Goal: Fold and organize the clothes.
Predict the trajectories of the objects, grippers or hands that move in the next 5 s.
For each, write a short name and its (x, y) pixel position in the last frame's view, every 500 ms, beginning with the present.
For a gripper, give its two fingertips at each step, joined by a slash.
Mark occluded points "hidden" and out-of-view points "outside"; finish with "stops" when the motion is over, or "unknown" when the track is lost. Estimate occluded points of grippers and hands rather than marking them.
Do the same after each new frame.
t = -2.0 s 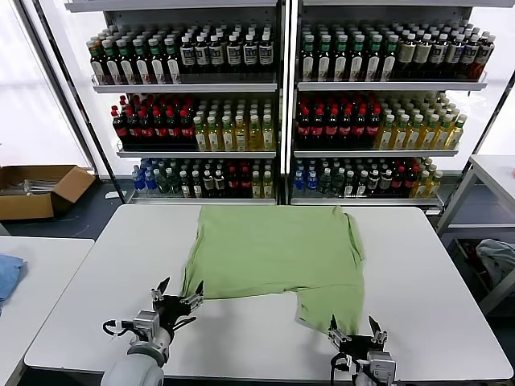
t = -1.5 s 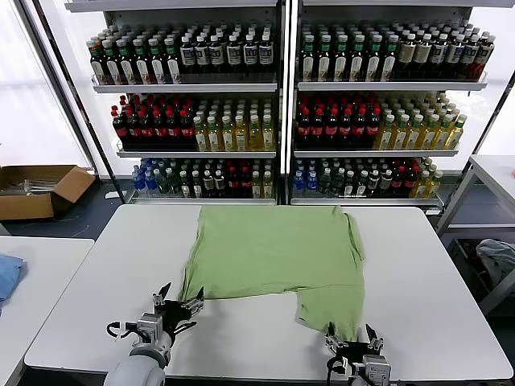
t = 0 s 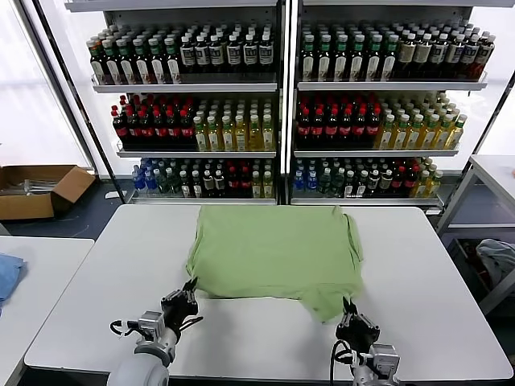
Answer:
green shirt: (278, 255) (276, 243) (276, 236) (274, 234) (274, 234) (274, 234) (274, 234) (274, 235) (274, 236) (274, 238) (276, 258)
robot's left gripper: (196, 274)/(197, 275) (196, 251)/(198, 251) (200, 233)/(202, 233) (200, 228)/(203, 228) (188, 227)/(208, 226) (183, 235)/(210, 235) (180, 240)/(207, 241) (179, 245)/(206, 247) (188, 252)/(199, 253) (191, 257)/(193, 257) (181, 265)/(183, 265)
robot's right gripper: (349, 285)/(346, 285) (349, 245)/(347, 245) (345, 222)/(343, 222) (343, 223)/(332, 223) (348, 217)/(321, 212) (365, 236)/(335, 233) (370, 248)/(340, 245) (368, 257)/(339, 254) (360, 264)/(345, 262) (355, 268)/(353, 268) (367, 283)/(364, 282)

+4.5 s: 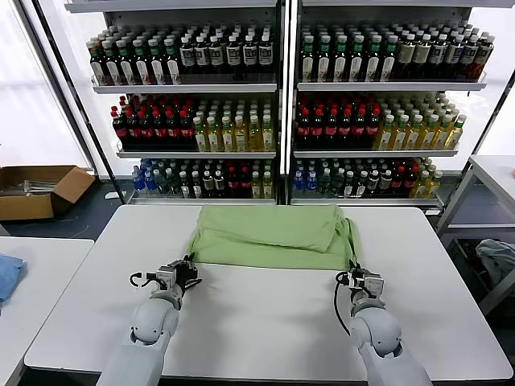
green shirt: (274, 238) (276, 258) (277, 279) (278, 292) (278, 293) (278, 294) (278, 294) (278, 294) (278, 294) (275, 294) (272, 292)
robot's left gripper: (191, 257)/(193, 257) (181, 265)/(183, 265) (173, 305)/(175, 305) (172, 333)/(177, 334) (161, 290)/(188, 294) (174, 243)/(206, 249) (187, 224)/(214, 229) (187, 229)/(213, 233) (188, 240)/(214, 244) (195, 250)/(207, 252) (202, 253)/(203, 253)
robot's right gripper: (355, 268)/(353, 268) (367, 283)/(364, 282) (377, 323)/(374, 322) (392, 329)/(372, 328) (409, 273)/(369, 272) (373, 226)/(342, 233) (352, 210)/(325, 215) (340, 214)/(315, 218) (337, 225)/(313, 227) (329, 231)/(315, 233) (323, 237)/(321, 237)

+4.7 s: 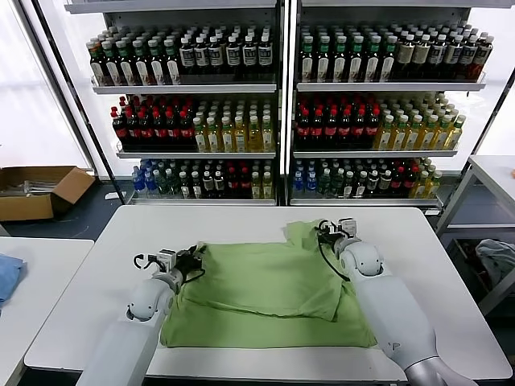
green shirt: (274, 294) (272, 292) (270, 289) (268, 289) (266, 298) (264, 306) stops
robot's left gripper: (198, 252)/(205, 253) (201, 250)/(202, 250) (196, 232)/(198, 233) (194, 238)/(195, 239) (191, 258)/(193, 258) (188, 274)/(190, 274) (186, 280)/(189, 281) (173, 280)/(193, 286) (157, 275)/(189, 282) (156, 288)/(188, 290) (167, 298)/(185, 298)
robot's right gripper: (327, 234)/(318, 235) (323, 234)/(322, 234) (324, 214)/(323, 214) (329, 227)/(327, 227) (344, 259)/(342, 259) (348, 284)/(346, 284) (345, 296)/(343, 297) (358, 300)/(340, 302) (380, 280)/(345, 282) (379, 273)/(343, 275) (379, 267)/(342, 270)

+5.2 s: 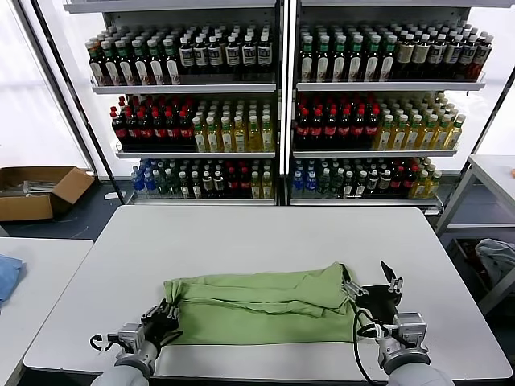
green shirt: (262, 307) (225, 303) (169, 296) (164, 293) (179, 294) (181, 294) stops
robot's left gripper: (172, 300)/(182, 300) (136, 285)/(138, 285) (54, 254)/(56, 254) (141, 258)/(143, 258) (197, 263)/(199, 263) (219, 270)/(227, 273) (237, 278)/(261, 284) (168, 246)/(200, 250) (135, 269)/(166, 269) (137, 282)/(162, 280) (153, 284)/(161, 284)
robot's right gripper: (382, 264)/(344, 266) (382, 259)/(345, 262) (378, 254)/(341, 257) (384, 258)/(346, 260) (386, 272)/(348, 272) (381, 277)/(343, 278) (377, 276)/(340, 278) (367, 271)/(331, 275) (363, 271)/(327, 274) stops

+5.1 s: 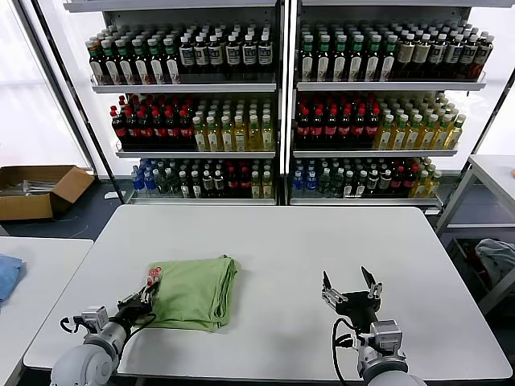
green shirt: (185, 294) (140, 284) (88, 270) (153, 270) (200, 279) (228, 285) (228, 285) (228, 285) (241, 283) (273, 280) (288, 278)
robot's left gripper: (155, 283)/(159, 283) (105, 266)/(108, 266) (45, 245)/(48, 245) (186, 259)/(188, 260) (234, 260)/(237, 261) (233, 248)/(253, 252) (176, 247)/(209, 249) (161, 251)/(194, 252) (159, 254)/(192, 255) (168, 255)/(200, 255) (174, 260)/(207, 260)
robot's right gripper: (362, 270)/(325, 274) (361, 266)/(325, 270) (361, 267)/(325, 271) (368, 276)/(331, 279) (366, 282)/(329, 284) (341, 282)/(307, 283) (292, 280)/(264, 277) (276, 286)/(260, 284) (268, 290)/(266, 290) (311, 278)/(309, 278) (340, 265)/(325, 267)

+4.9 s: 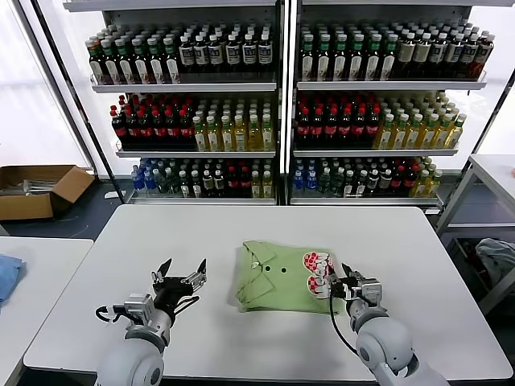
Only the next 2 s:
robot's left gripper: (173, 259)/(206, 259) (174, 264)/(207, 264) (173, 266)/(206, 267) (167, 261)/(202, 262) (162, 256)/(197, 256)
robot's right gripper: (340, 268)/(328, 269) (331, 279)/(301, 282) (331, 297)/(300, 295) (373, 273)/(338, 272) (415, 270)/(374, 270)

